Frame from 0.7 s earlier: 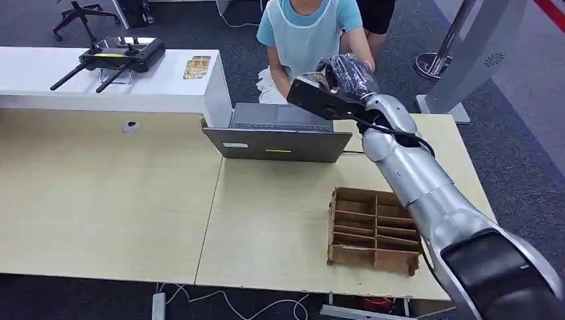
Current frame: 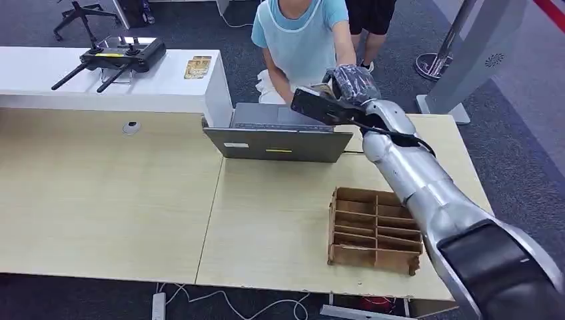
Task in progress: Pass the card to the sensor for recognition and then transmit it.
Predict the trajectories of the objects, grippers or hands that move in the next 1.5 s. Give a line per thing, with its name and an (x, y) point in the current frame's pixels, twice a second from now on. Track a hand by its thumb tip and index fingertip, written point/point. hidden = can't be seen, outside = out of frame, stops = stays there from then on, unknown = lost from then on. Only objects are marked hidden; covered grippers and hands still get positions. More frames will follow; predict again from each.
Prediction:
small tan printed card: (325, 90) (343, 90) (329, 89) (315, 89)
right robot hand: (328, 94)/(324, 79) (338, 100)/(335, 70) (366, 125)/(376, 96) (394, 150)/(417, 122)
human hand on the right: outside (349, 85)/(353, 92) (332, 90)/(332, 95) (315, 94)/(311, 98)

